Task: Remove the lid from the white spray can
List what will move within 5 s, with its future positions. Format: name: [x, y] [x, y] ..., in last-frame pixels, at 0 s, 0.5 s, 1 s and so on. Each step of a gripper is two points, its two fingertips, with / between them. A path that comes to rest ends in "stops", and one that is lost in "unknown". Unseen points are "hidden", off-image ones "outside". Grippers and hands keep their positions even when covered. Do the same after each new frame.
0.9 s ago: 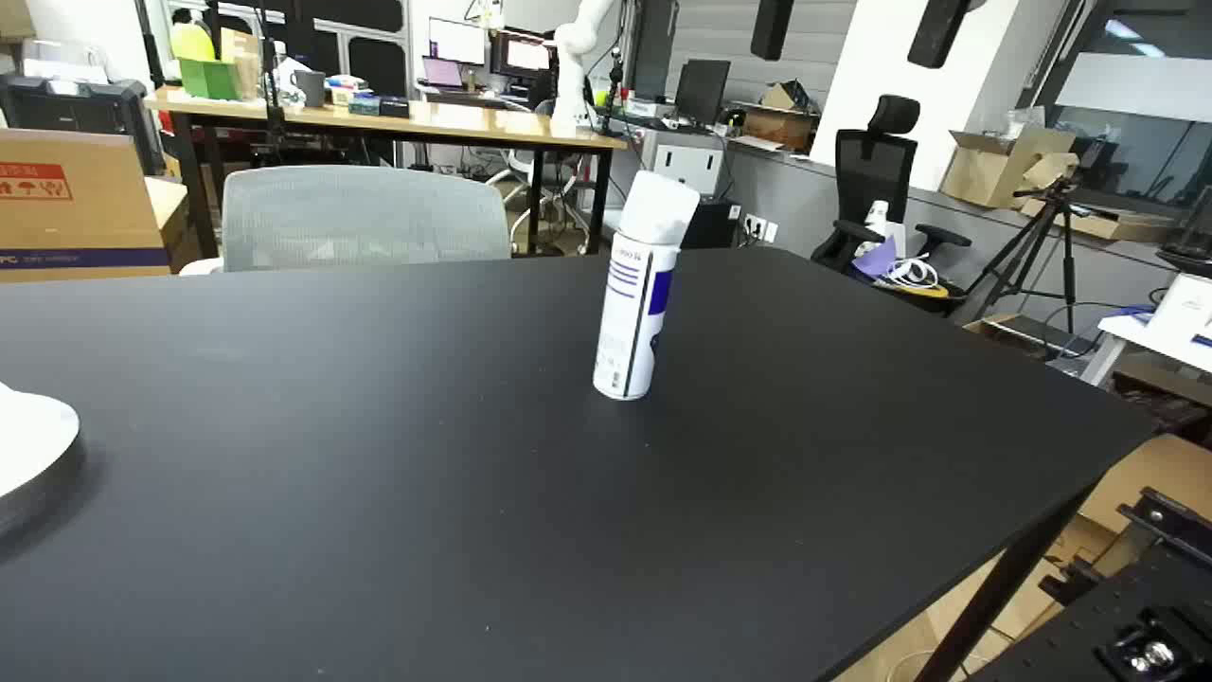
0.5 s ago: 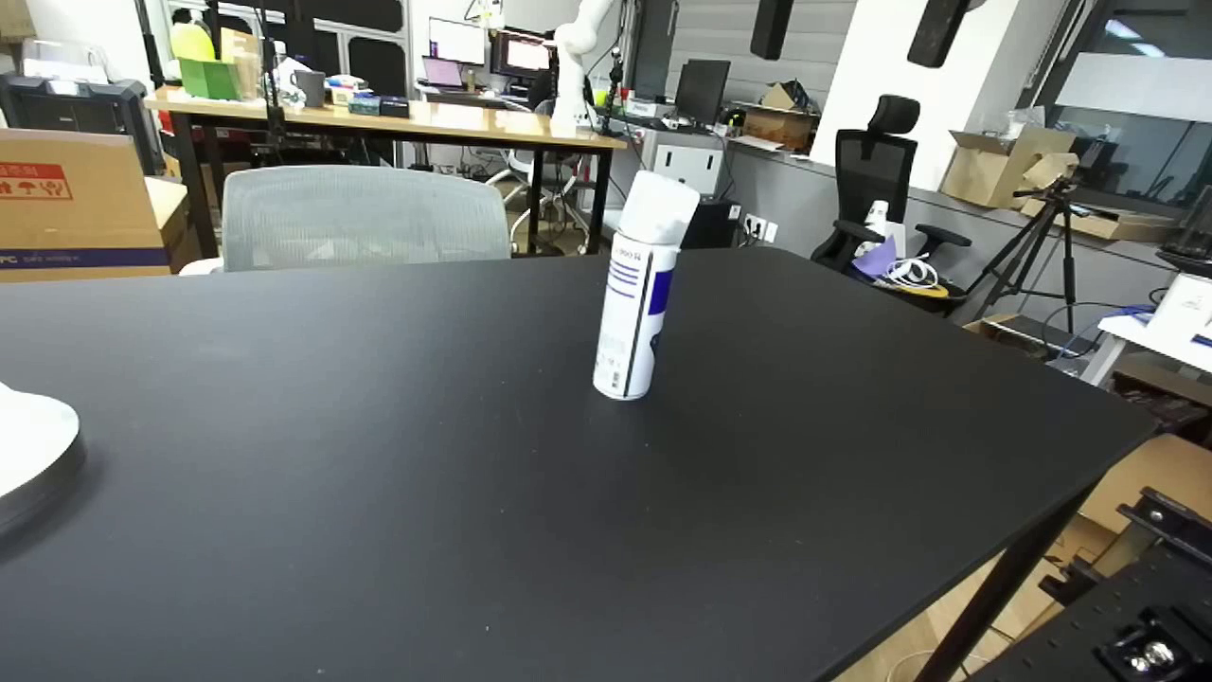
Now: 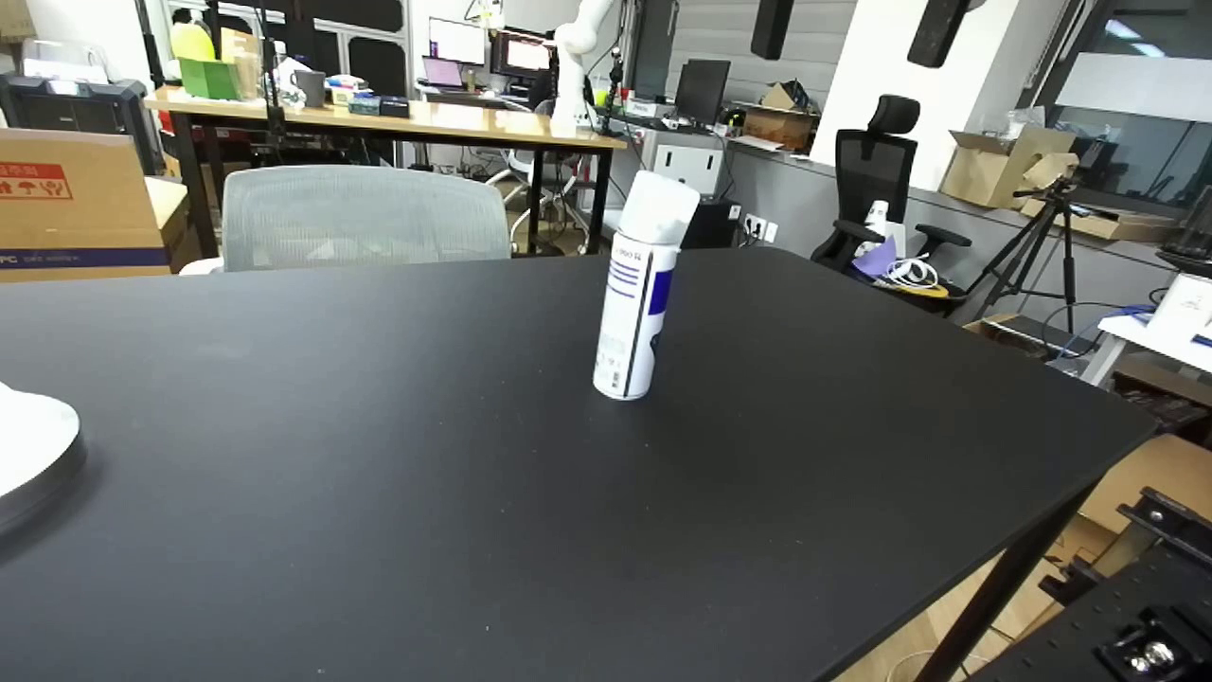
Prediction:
translucent white plastic lid: [659, 208] [659, 208] [659, 208] [659, 208] [659, 208] [659, 208] [659, 208] [653, 202] [635, 176] [608, 189] [602, 258]
gripper: [917, 63]/[771, 54] [881, 72]/[765, 51] [804, 99]/[732, 84] [759, 106]/[700, 97] [740, 126]/[684, 127] [705, 155]/[651, 165] [693, 184]/[637, 192] [675, 196]/[635, 199] [660, 162]/[619, 162] [626, 168]/[584, 170] [618, 239]/[584, 257]

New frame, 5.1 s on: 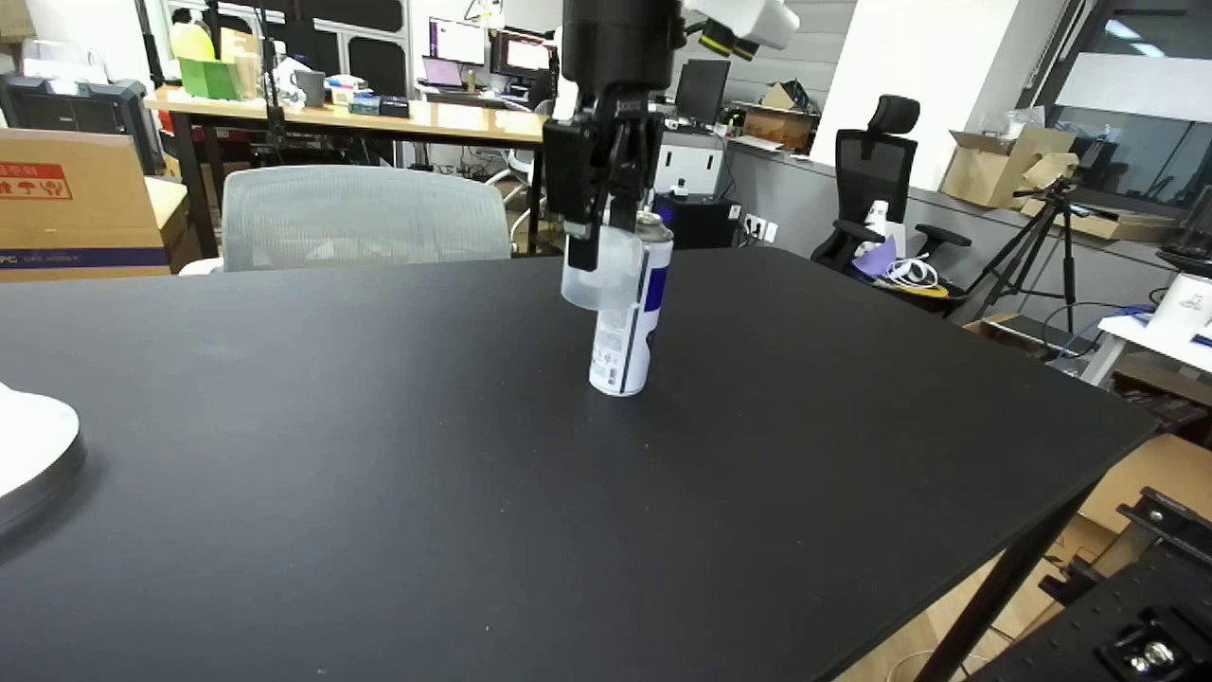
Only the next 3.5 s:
translucent white plastic lid: [602, 269] [579, 315] [541, 360] [504, 379] [530, 376] [556, 395] [546, 406] [543, 409]
gripper: [617, 247]/[584, 267] [591, 290]/[561, 321] [566, 342]/[522, 371] [527, 353]/[473, 380] [556, 348]/[509, 376] [576, 369]/[533, 400] [566, 374]/[510, 415] [547, 361]/[480, 409]

